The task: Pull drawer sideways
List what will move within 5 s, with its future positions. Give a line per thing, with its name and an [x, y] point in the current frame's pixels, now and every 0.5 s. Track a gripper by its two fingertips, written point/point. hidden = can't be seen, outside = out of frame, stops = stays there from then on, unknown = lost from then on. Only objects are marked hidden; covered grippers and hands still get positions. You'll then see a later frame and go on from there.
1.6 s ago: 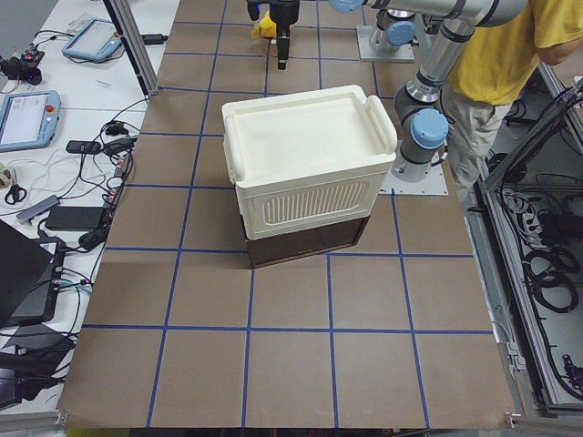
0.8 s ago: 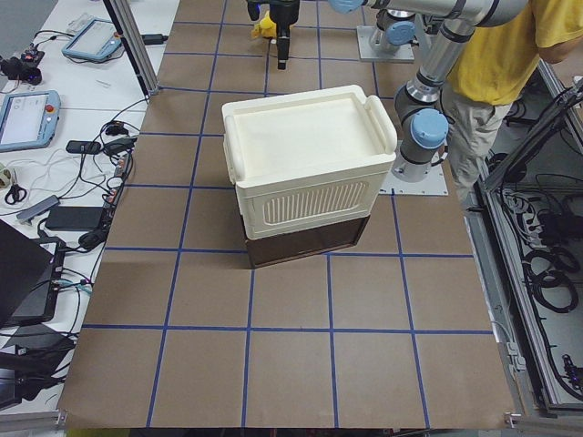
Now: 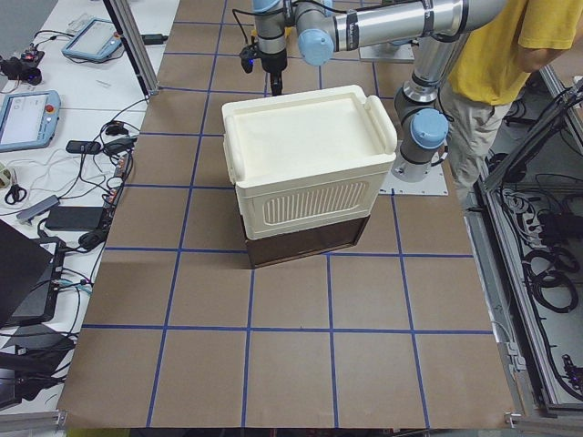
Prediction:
black gripper: [277, 97]/[276, 88] [279, 114]/[278, 105] [282, 131]/[280, 122] [284, 148]/[282, 138] [282, 153]/[280, 143] [281, 154]/[280, 144] [281, 154]/[280, 144] [281, 153]/[280, 145] [281, 151]/[280, 147] stops

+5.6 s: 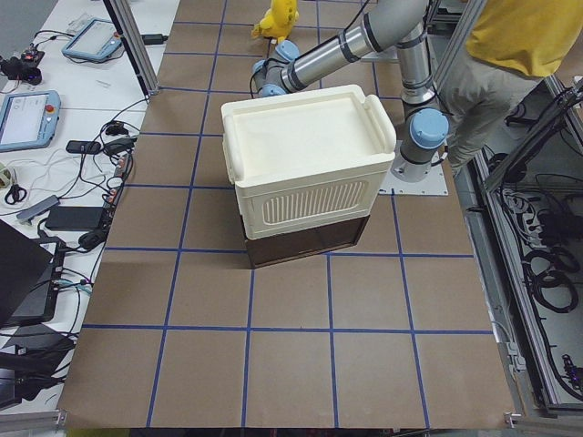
black gripper: [281, 146]/[281, 143] [280, 144]/[280, 141] [280, 142]/[280, 139] [280, 140]/[280, 138] [280, 138]/[280, 135] [280, 136]/[280, 133] [279, 134]/[279, 131] [279, 132]/[279, 129] [279, 130]/[279, 127] stops

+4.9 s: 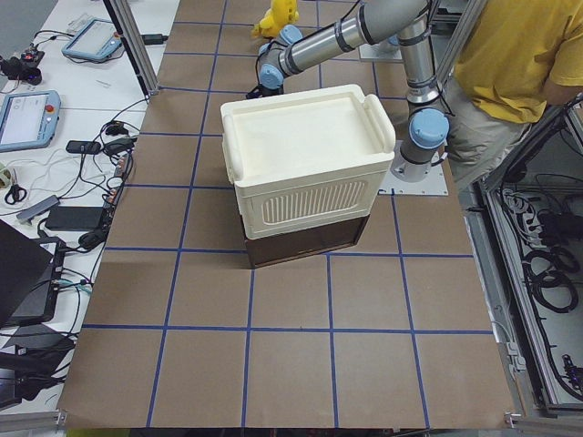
black gripper: [278, 127]/[278, 125] [278, 127]/[278, 124] [278, 126]/[278, 122] [278, 125]/[278, 119] [278, 124]/[277, 116] [277, 118]/[276, 109] [276, 109]/[275, 100] [273, 98]/[272, 88] [269, 86]/[270, 77] [266, 75]/[267, 66] [268, 73]/[269, 64]

